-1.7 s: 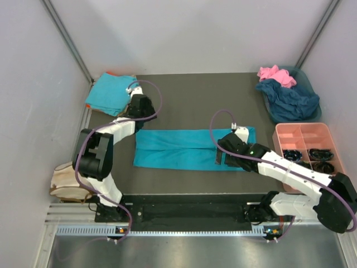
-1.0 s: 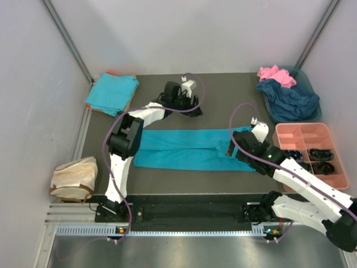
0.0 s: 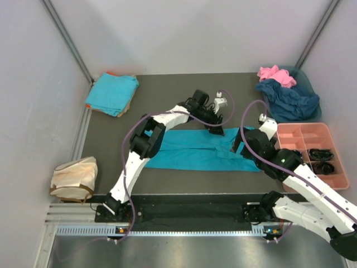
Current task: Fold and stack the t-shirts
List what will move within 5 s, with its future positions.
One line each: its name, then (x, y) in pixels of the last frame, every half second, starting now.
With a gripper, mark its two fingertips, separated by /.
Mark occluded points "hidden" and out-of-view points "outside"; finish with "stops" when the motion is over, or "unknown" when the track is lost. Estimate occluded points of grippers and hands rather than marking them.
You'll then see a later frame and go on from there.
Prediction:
teal t-shirt: (197, 149) (197, 149) (197, 149) (198, 149) (198, 147) (194, 139) (188, 130) (181, 123) (175, 124) (170, 125) (173, 127)
robot's left gripper: (220, 128)/(224, 135) (226, 129)/(229, 134) (227, 130)/(230, 134) (229, 135)/(229, 135) (230, 132)/(230, 132) (217, 114)/(217, 114) (191, 95)/(191, 95) (179, 91)/(179, 91) (164, 92)/(164, 92) (158, 94)/(158, 94) (155, 95)/(155, 95)
robot's right gripper: (235, 143)/(255, 149) (234, 143)/(255, 149) (235, 143)/(255, 150) (235, 145)/(255, 151) (235, 145)/(255, 151) (234, 146)/(254, 152) (233, 146)/(253, 152) (226, 151)/(245, 156) (201, 156)/(217, 160) (184, 154)/(194, 157) (182, 157)/(185, 158)

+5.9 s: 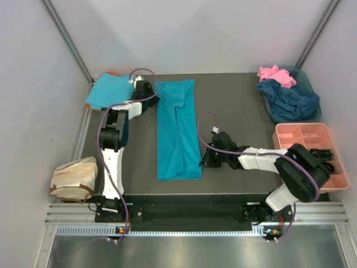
teal t-shirt: (178, 131) (188, 134) (189, 135) stops
robot's left gripper: (159, 99)/(159, 99) (171, 103)/(171, 103) (172, 105)/(173, 105) (154, 111)/(167, 104) (158, 148)/(173, 143) (158, 172)/(171, 169) (166, 182)/(176, 181) (168, 180)/(176, 179) (171, 179)/(171, 179) stops
robot's right gripper: (200, 164)/(200, 164) (210, 169)/(210, 169) (211, 170)/(211, 170) (213, 167)/(224, 169) (210, 167)/(221, 168) (206, 166)/(217, 168) (208, 172)/(218, 174) (207, 174)/(217, 175) (206, 176)/(214, 177) (211, 183)/(211, 183) (217, 186)/(217, 186)

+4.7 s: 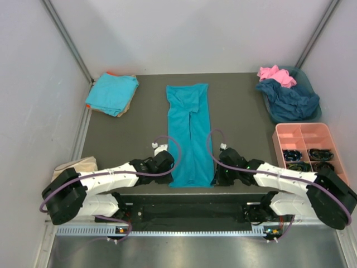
teal t-shirt: (190, 136) (192, 137) (191, 133) (191, 123) (191, 121) (191, 120) stops
robot's left gripper: (172, 180)/(172, 180) (173, 177)/(173, 177) (174, 167)/(174, 167) (176, 142)/(176, 142) (176, 130)/(176, 130) (176, 127)/(176, 127) (174, 125)/(174, 125) (167, 121)/(176, 119) (148, 120)/(164, 114) (163, 136)/(177, 132) (179, 124)/(192, 121)
robot's right gripper: (212, 184)/(212, 184) (218, 185)/(218, 185) (215, 170)/(215, 170) (210, 138)/(210, 138) (210, 131)/(210, 131) (209, 125)/(209, 125) (208, 123)/(208, 123) (207, 117)/(217, 120) (219, 120)/(230, 125) (221, 136)/(233, 141) (221, 138)/(232, 143)

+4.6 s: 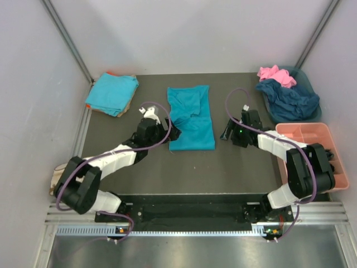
robot's left gripper: (165, 135)/(180, 131) (180, 123)/(193, 120) (177, 116)/(191, 113) (167, 103)/(180, 99) (162, 134)/(177, 131) (167, 145)/(181, 141) (171, 148)/(185, 146) (170, 150)/(184, 148) (173, 150)/(178, 150) (173, 153)/(173, 153) (176, 145)/(176, 145)
robot's right gripper: (221, 137)/(233, 142) (221, 138)/(232, 143) (220, 139)/(231, 144) (219, 139)/(231, 144) (214, 141)/(225, 145) (205, 143)/(216, 146) (205, 144)/(215, 147) (208, 147)/(214, 149) (212, 151)/(212, 151) (214, 154)/(214, 154) (213, 141)/(213, 141)

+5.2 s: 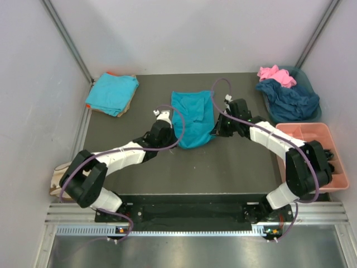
teal t-shirt: (193, 119) (193, 112) (193, 109) (193, 106) stops
robot's left gripper: (177, 140)/(177, 140) (171, 116)/(171, 116) (179, 98)/(179, 98) (177, 91)/(177, 91) (177, 92)/(177, 92) (177, 89)/(177, 89) (164, 90)/(177, 86) (147, 94)/(160, 87) (160, 110)/(172, 104) (167, 109)/(178, 103) (179, 111)/(179, 111)
robot's right gripper: (211, 134)/(211, 134) (212, 113)/(212, 113) (210, 102)/(210, 102) (213, 98)/(213, 98) (213, 99)/(213, 99) (214, 95)/(214, 95) (215, 91)/(224, 97) (225, 98)/(234, 106) (212, 110)/(221, 118) (203, 110)/(212, 117) (203, 110)/(211, 117)

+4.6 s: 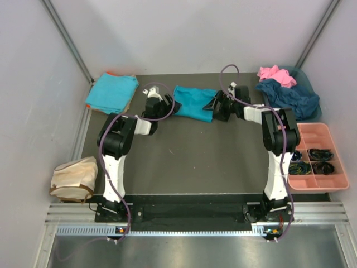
teal t-shirt: (193, 103) (193, 106) (195, 114) (202, 127) (207, 137) (204, 144) (197, 145) (195, 144) stops
robot's left gripper: (171, 109)/(181, 105) (179, 112)/(179, 112) (179, 119)/(179, 119) (188, 138)/(189, 138) (187, 141)/(187, 141) (183, 143)/(184, 144) (176, 138)/(179, 141) (164, 130)/(175, 137) (161, 129)/(176, 128) (166, 151)/(180, 147) (162, 154)/(175, 147)
robot's right gripper: (203, 109)/(211, 117) (204, 110)/(212, 117) (209, 116)/(219, 123) (212, 117)/(224, 123) (225, 96)/(239, 103) (228, 88)/(241, 95) (226, 90)/(239, 97) (225, 92)/(238, 99) (222, 109)/(234, 116) (213, 114)/(226, 120) (213, 116)/(225, 122)

